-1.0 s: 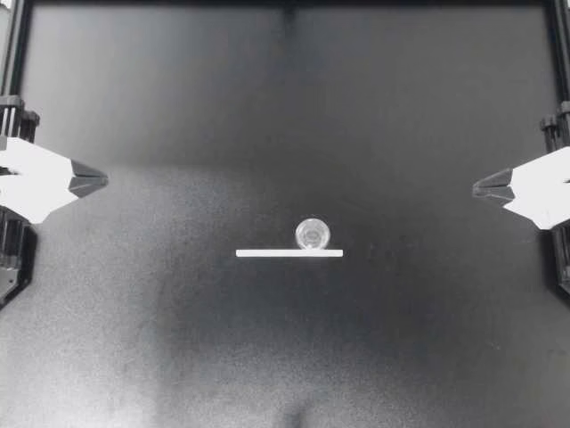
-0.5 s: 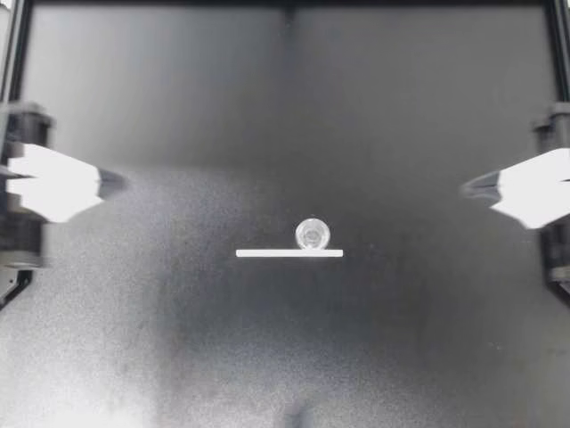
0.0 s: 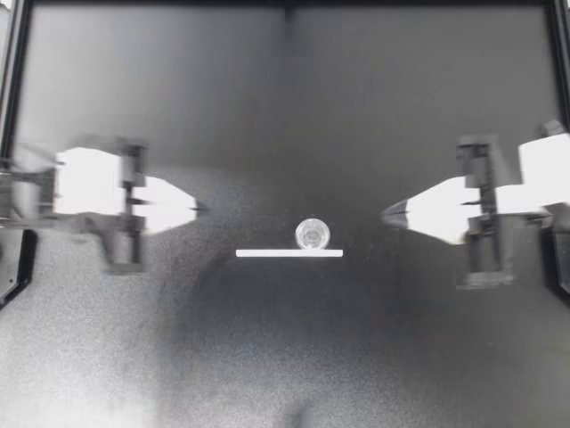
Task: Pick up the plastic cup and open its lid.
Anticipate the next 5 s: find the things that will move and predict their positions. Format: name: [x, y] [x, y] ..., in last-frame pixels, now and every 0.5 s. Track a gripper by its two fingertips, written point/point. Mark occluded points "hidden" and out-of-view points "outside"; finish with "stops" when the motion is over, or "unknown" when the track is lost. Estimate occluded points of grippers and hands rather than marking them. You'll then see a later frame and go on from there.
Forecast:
clear plastic cup with lid: [313, 235] [313, 235] [313, 235] [313, 235] [316, 238] [313, 238] [309, 237] [302, 237] [282, 204] [280, 195] [281, 192]
robot's left gripper: [198, 212]/[198, 212] [252, 213]/[251, 228] [271, 211]/[271, 253] [287, 220]/[287, 262] [298, 221]/[297, 262] [304, 222]/[304, 262] [308, 224]/[308, 261] [302, 232]/[302, 255] [275, 201]/[275, 227] [272, 194]/[271, 219] [273, 194]/[272, 219]
robot's right gripper: [391, 216]/[391, 216] [356, 227]/[356, 227] [329, 225]/[329, 225] [321, 233]/[321, 233] [328, 238]/[328, 238] [331, 238]/[331, 238] [326, 239]/[326, 239] [326, 228]/[326, 228] [356, 212]/[355, 207] [334, 233]/[331, 197] [311, 210]/[312, 178]

